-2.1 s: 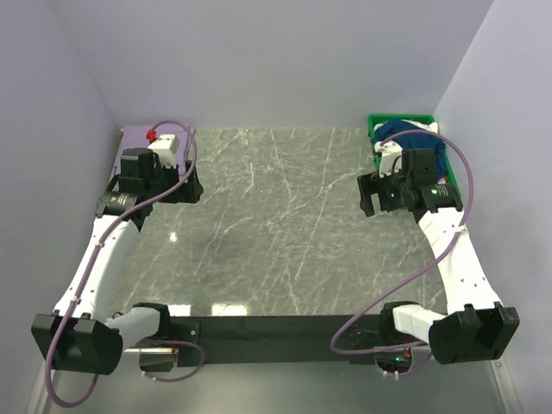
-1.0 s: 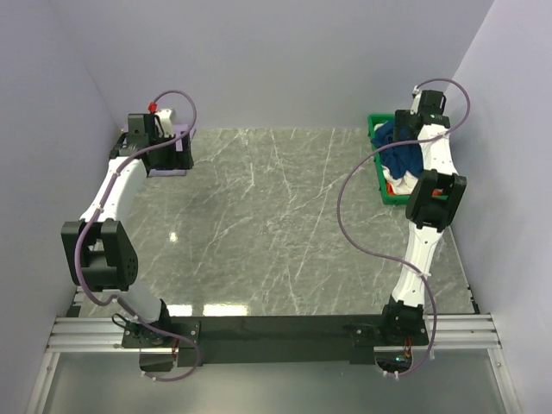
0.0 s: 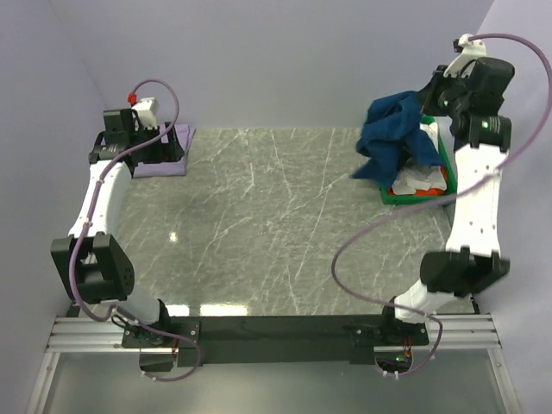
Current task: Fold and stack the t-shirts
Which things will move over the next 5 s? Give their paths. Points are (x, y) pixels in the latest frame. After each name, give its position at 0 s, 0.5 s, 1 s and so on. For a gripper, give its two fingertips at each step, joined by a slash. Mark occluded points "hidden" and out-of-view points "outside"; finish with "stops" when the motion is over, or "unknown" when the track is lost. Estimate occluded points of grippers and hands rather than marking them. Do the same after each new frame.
dark blue t-shirt: (394, 140) (341, 186) (268, 207) (259, 210) (259, 210) (259, 209) (259, 208) (259, 196) (256, 149) (252, 115) (262, 194)
robot's left gripper: (158, 153)/(184, 153) (164, 160)/(189, 162) (158, 168)/(182, 166) (166, 184)/(188, 188) (215, 230)/(225, 246) (217, 235)/(227, 250) (211, 224)/(211, 224) (185, 176)/(185, 176) (150, 66)/(150, 66) (140, 96)/(140, 96) (167, 238)/(179, 257)
robot's right gripper: (415, 95)/(415, 95) (306, 166)/(306, 166) (218, 174)/(224, 171) (306, 185)/(316, 180) (318, 219)/(324, 215) (316, 228)/(324, 223) (326, 226)/(326, 226) (341, 179)/(341, 179) (372, 66)/(372, 66) (388, 86)/(388, 86) (351, 238)/(361, 223)

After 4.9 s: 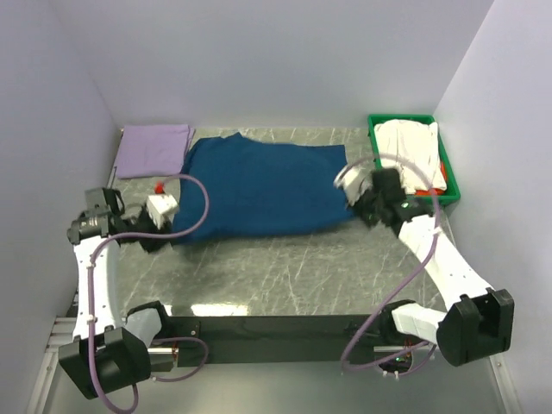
dark blue t-shirt: (263, 188) (259, 209) (259, 210) (259, 210) (259, 210) (257, 214) (257, 214) (258, 216) (259, 220) stops
robot's left gripper: (171, 229)/(177, 238) (172, 226)/(181, 237) (193, 229)/(201, 238) (201, 235)/(207, 242) (208, 247)/(208, 247) (232, 263)/(232, 275) (219, 249)/(223, 258) (229, 266)/(231, 270) (219, 288)/(218, 296) (217, 251)/(220, 261) (207, 255)/(211, 263)
robot's right gripper: (358, 214)/(359, 213) (339, 217)/(345, 210) (332, 224)/(337, 220) (334, 226)/(339, 223) (337, 226)/(342, 223) (339, 222)/(344, 219) (340, 233)/(344, 231) (342, 236)/(344, 235) (348, 225)/(350, 224) (358, 241)/(364, 238) (367, 259)/(369, 258)

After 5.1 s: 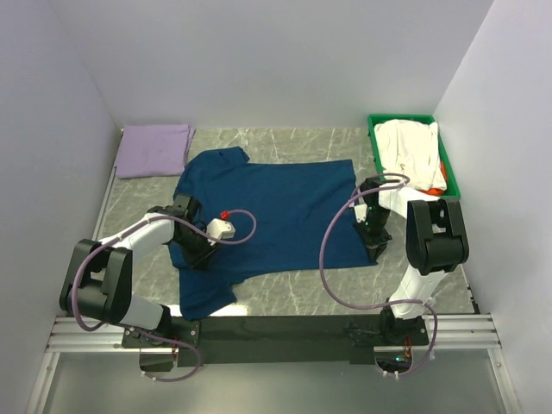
dark blue t-shirt: (260, 223) (260, 228) (262, 231) (264, 238) stops
robot's left gripper: (204, 264)/(206, 269) (200, 253)/(203, 260) (198, 237)/(203, 241) (193, 267)/(196, 272) (205, 162)/(213, 166) (207, 160)/(218, 162) (215, 161)/(224, 162) (221, 163)/(221, 163) (221, 145)/(221, 145) (219, 189)/(219, 189) (208, 184)/(209, 187)
robot's right gripper: (371, 261)/(372, 261) (372, 242)/(374, 242) (351, 224)/(352, 224) (360, 248)/(361, 248) (354, 213)/(357, 212) (353, 218)/(355, 217) stops

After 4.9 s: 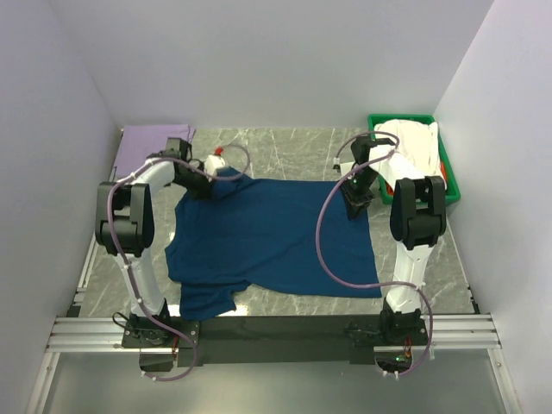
dark blue t-shirt: (264, 239) (264, 239) (264, 239) (264, 238) (263, 237) (263, 236) (262, 233) (263, 230) (263, 226) stops
robot's left gripper: (212, 197)/(212, 197) (205, 166)/(213, 171) (225, 175)/(235, 184) (218, 175)/(224, 179) (210, 152)/(210, 152) (209, 144)/(214, 147) (201, 137)/(209, 140) (197, 177)/(201, 178) (192, 176)/(196, 177) (189, 186)/(194, 188) (189, 149)/(201, 153)
robot's right gripper: (350, 219)/(352, 218) (348, 210)/(350, 210) (344, 208)/(347, 207) (344, 208)/(346, 208) (344, 208)/(346, 208) (343, 209)/(346, 209) (343, 203)/(343, 203) (346, 199)/(346, 199) (347, 194)/(348, 194) (347, 203)/(352, 202) (346, 173)/(356, 169)

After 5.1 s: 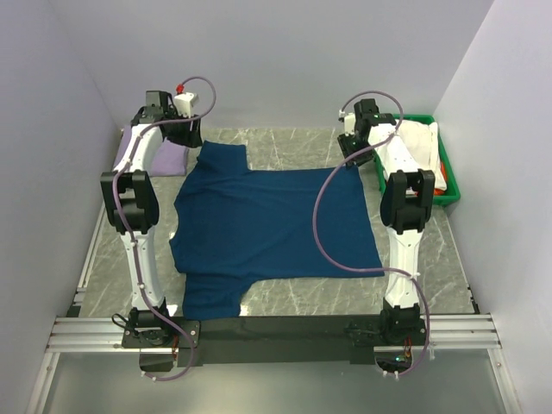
dark blue t-shirt: (263, 226) (263, 226) (263, 226) (263, 226) (263, 226) (263, 226) (263, 225) (263, 223) (263, 227) (264, 234) (265, 239)
robot's left gripper: (189, 140)/(202, 144) (193, 141)/(207, 145) (194, 144)/(207, 147) (196, 138)/(210, 142) (205, 143)/(217, 146) (208, 142)/(213, 143) (210, 138)/(210, 138) (206, 118)/(206, 118) (196, 142)/(196, 142) (194, 169)/(194, 169) (205, 213)/(205, 213)
robot's right gripper: (347, 168)/(356, 165) (348, 167)/(357, 164) (351, 169)/(356, 167) (352, 169)/(352, 169) (351, 170)/(351, 170) (351, 171)/(351, 171) (351, 173)/(351, 173) (354, 162)/(354, 162) (355, 172)/(355, 172) (356, 175)/(356, 175) (357, 191)/(357, 191)

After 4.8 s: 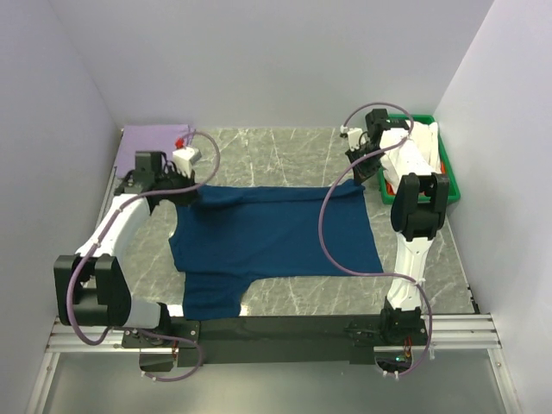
robot's left gripper: (200, 196)/(200, 196) (203, 218)/(203, 218) (203, 222)/(203, 222) (201, 233)/(205, 235) (204, 217)/(214, 222) (209, 219)/(217, 221) (218, 220)/(219, 220) (232, 224)/(232, 224) (202, 199)/(213, 204) (178, 190)/(195, 193) (178, 191)/(195, 193)
robot's right gripper: (356, 184)/(356, 184) (358, 193)/(358, 193) (361, 192)/(361, 192) (362, 207)/(365, 205) (361, 183)/(363, 182) (358, 188)/(359, 188) (359, 188)/(360, 187) (359, 189)/(360, 188) (359, 186)/(360, 185) (353, 176)/(359, 175) (354, 196)/(364, 195)

